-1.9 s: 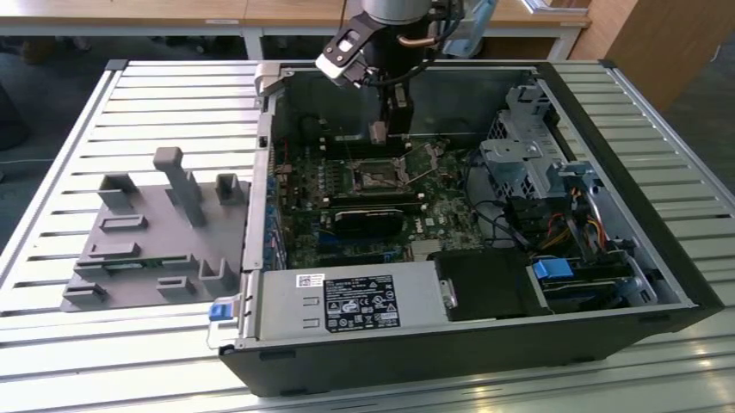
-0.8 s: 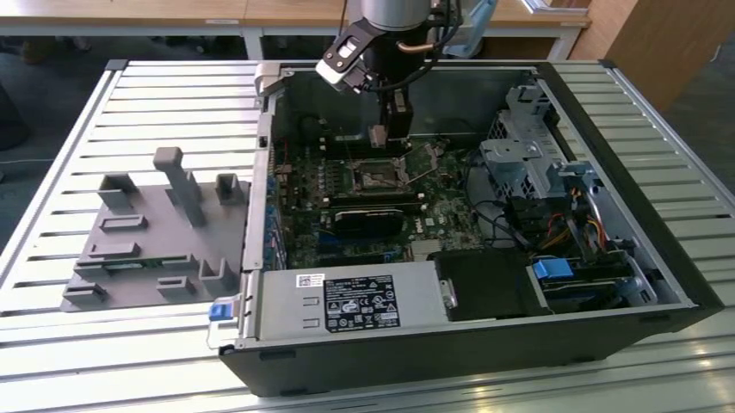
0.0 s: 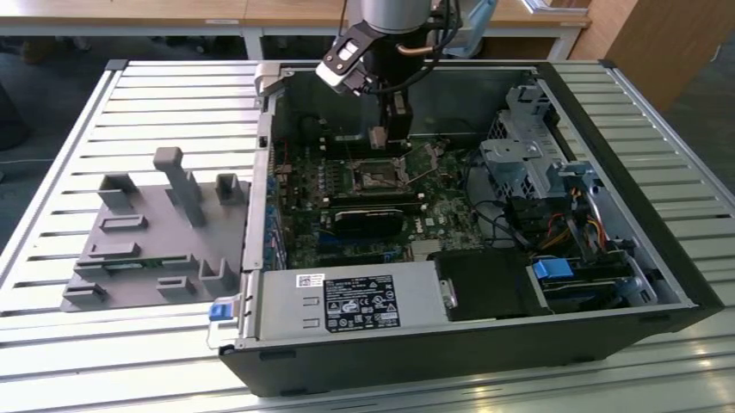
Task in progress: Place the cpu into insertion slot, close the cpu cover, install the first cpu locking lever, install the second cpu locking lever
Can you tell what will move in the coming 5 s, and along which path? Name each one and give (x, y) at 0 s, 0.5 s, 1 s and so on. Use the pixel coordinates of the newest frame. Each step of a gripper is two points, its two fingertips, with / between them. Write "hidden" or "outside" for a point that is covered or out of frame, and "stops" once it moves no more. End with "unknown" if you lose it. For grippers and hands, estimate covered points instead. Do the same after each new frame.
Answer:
cpu chip: (387, 147) (386, 149) (386, 150) (385, 152) (384, 154) (384, 155) (384, 156) (384, 158) (383, 162) stops
gripper: (397, 172)/(391, 150) (397, 174)/(391, 152) (397, 175)/(391, 153) (397, 177)/(390, 155) (397, 178)/(390, 156) (396, 180)/(389, 158) (396, 181)/(389, 159) (395, 183)/(389, 161) (395, 186)/(389, 164) stops

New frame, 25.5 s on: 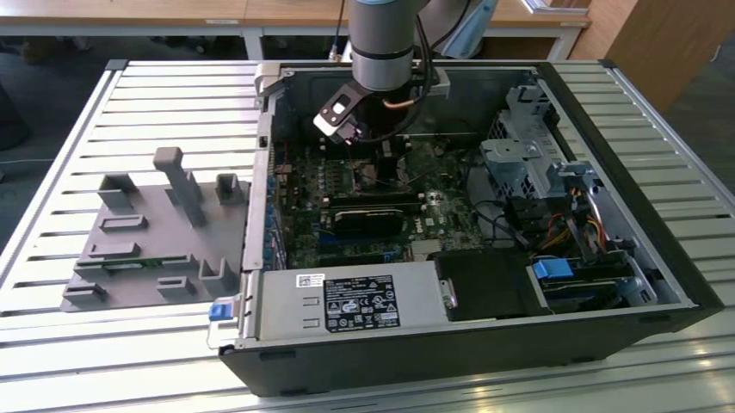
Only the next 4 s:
gripper: (389, 204)/(384, 183) (390, 205)/(383, 181) (390, 204)/(383, 180) (390, 201)/(384, 177) (389, 196)/(385, 179) (388, 192)/(386, 183) (387, 187)/(387, 187) stops

